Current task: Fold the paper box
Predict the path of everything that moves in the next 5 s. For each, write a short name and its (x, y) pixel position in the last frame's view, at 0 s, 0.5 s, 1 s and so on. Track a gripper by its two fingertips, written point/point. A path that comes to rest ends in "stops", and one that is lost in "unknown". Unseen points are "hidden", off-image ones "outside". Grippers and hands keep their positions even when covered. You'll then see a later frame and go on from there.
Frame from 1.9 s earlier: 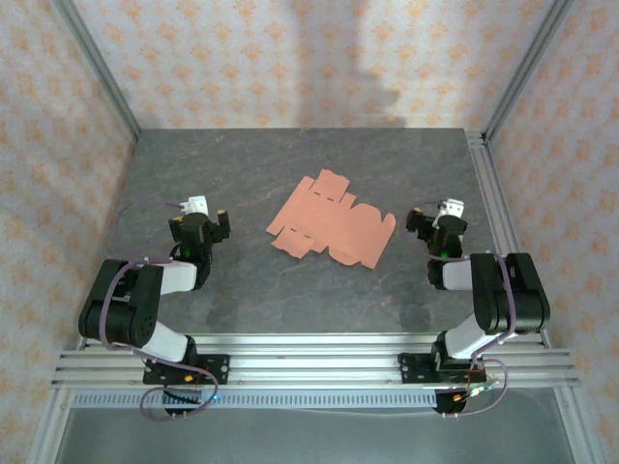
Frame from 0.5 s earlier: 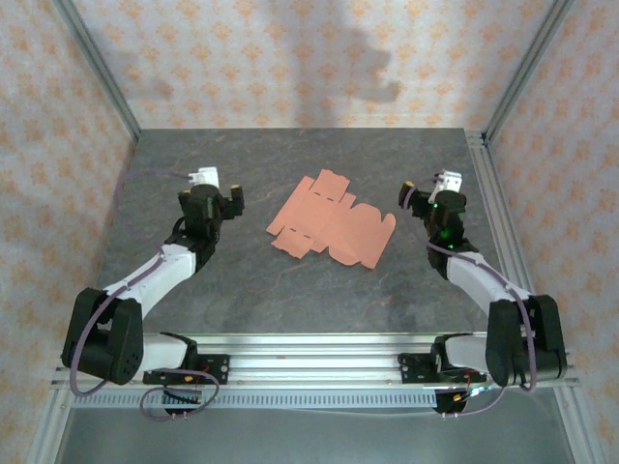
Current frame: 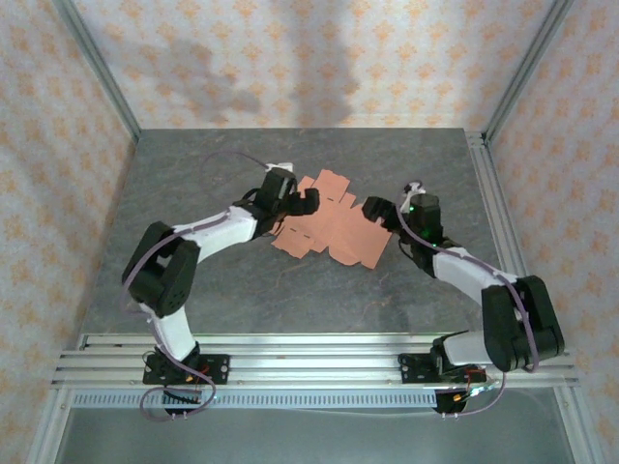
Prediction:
salmon paper box: (331, 221) (330, 220) (324, 228) (324, 229) (323, 229) (318, 229) (316, 230) (315, 234) (317, 237) (313, 243) (313, 248)
robot's left gripper: (280, 196)/(311, 195) (291, 219)/(319, 212) (302, 248)/(330, 238) (286, 213)/(310, 204) (296, 200)/(311, 196) (285, 213)/(300, 208) (287, 250)/(302, 243) (291, 243)/(305, 235) (291, 212)/(306, 206) (282, 240)/(296, 233) (281, 252)/(296, 245)
robot's right gripper: (368, 202)/(392, 211) (353, 224)/(371, 238) (349, 187)/(368, 201) (359, 188)/(380, 200) (316, 257)/(337, 255) (317, 254)/(339, 254) (331, 214)/(353, 218) (334, 202)/(356, 205) (336, 236)/(357, 242) (335, 213)/(354, 221) (328, 204)/(347, 211)

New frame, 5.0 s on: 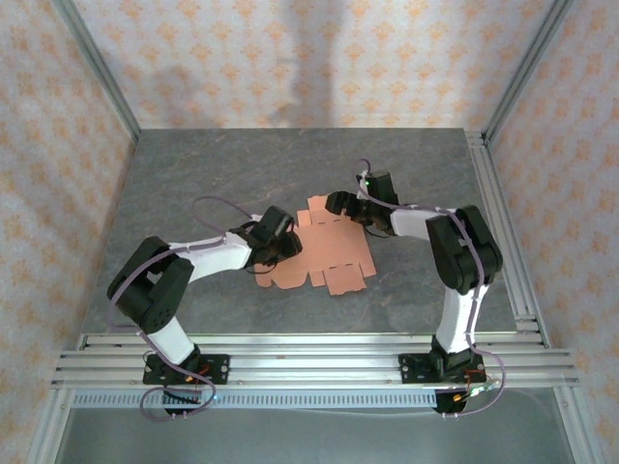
robot's left gripper: (281, 253)/(296, 246) (298, 243)/(307, 240) stops
robot's right gripper: (328, 204)/(347, 210) (349, 218)/(372, 225) (349, 223)/(368, 230) (350, 227)/(367, 234) (341, 230)/(356, 235) (355, 232)/(363, 233) (358, 233)/(358, 233) (354, 231)/(355, 231) (351, 229)/(354, 229) (352, 227)/(369, 229) (351, 235)/(358, 235)

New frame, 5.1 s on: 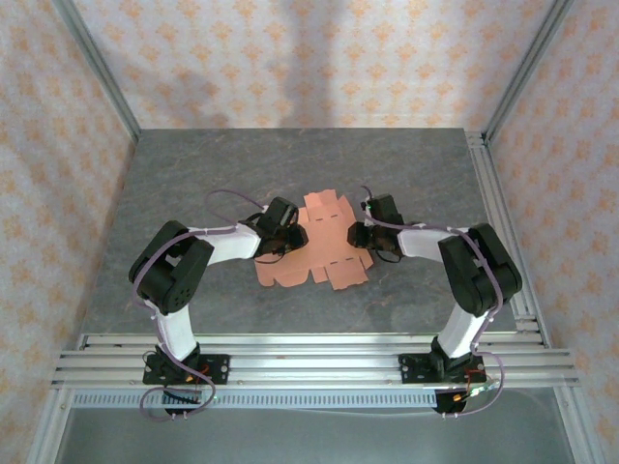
salmon paper box: (312, 243) (310, 244) (306, 243) (301, 243) (297, 243) (296, 243) (295, 243) (295, 245) (297, 247) stops
robot's left gripper: (296, 242)/(303, 239) (290, 243)/(302, 238) (287, 191)/(312, 182) (301, 164)/(326, 163) (309, 180)/(331, 180) (315, 198)/(334, 199) (327, 198)/(334, 197) (298, 193)/(325, 190) (229, 189)/(261, 176) (217, 198)/(248, 183) (225, 203)/(254, 188)
robot's right gripper: (351, 236)/(357, 236) (353, 235)/(353, 235) (345, 218)/(345, 218) (338, 215)/(338, 215) (342, 214)/(342, 214) (342, 216)/(343, 216) (342, 216)/(342, 216) (338, 214)/(338, 214) (338, 215)/(338, 215) (329, 216)/(329, 216) (321, 214)/(321, 214)

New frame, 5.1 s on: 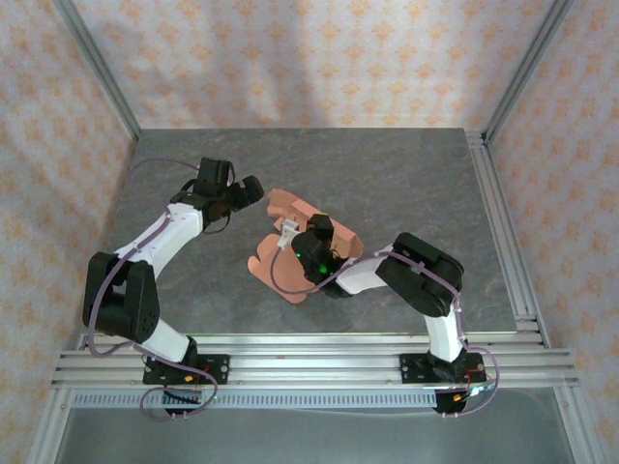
robot's left gripper: (226, 204)/(255, 189) (248, 172)/(273, 163) (276, 177)/(286, 175) (273, 197)/(283, 196) (270, 208)/(280, 206) (265, 218)/(276, 217) (264, 222)/(275, 222) (267, 221)/(277, 221) (268, 223)/(278, 222) (269, 224)/(280, 224) (273, 225)/(283, 225)

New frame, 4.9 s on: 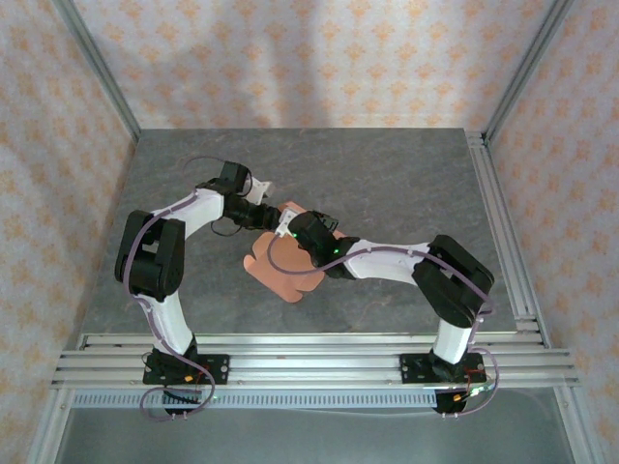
robot's left gripper: (272, 224)/(282, 225) (271, 223)/(281, 224) (269, 220)/(279, 220) (270, 224)/(280, 224) (264, 222)/(274, 222) (250, 207)/(263, 208) (234, 201)/(247, 199) (253, 218)/(265, 217) (258, 222)/(270, 223) stops

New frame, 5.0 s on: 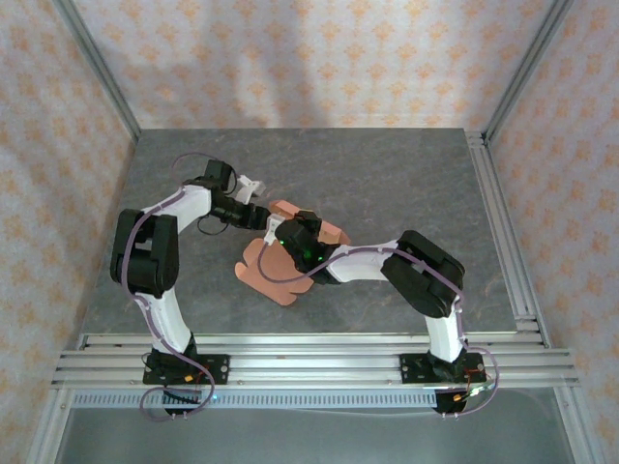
salmon paper box: (291, 251) (290, 251) (291, 250) (292, 249) (302, 253) (315, 259) (330, 268) (339, 274) stops
robot's left gripper: (263, 223)/(273, 225) (263, 223)/(274, 224) (264, 222)/(274, 224) (267, 221)/(274, 224) (258, 211)/(268, 215) (255, 216)/(267, 220) (270, 219)/(282, 225) (285, 232)/(296, 238) (293, 241)/(303, 248) (295, 243)/(304, 250) (299, 245)/(308, 253)
robot's right gripper: (305, 213)/(305, 213) (305, 213)/(305, 213) (306, 212)/(306, 212) (305, 211)/(305, 211) (310, 213)/(310, 213) (319, 216)/(319, 215) (334, 227)/(334, 227) (343, 231)/(343, 231) stops

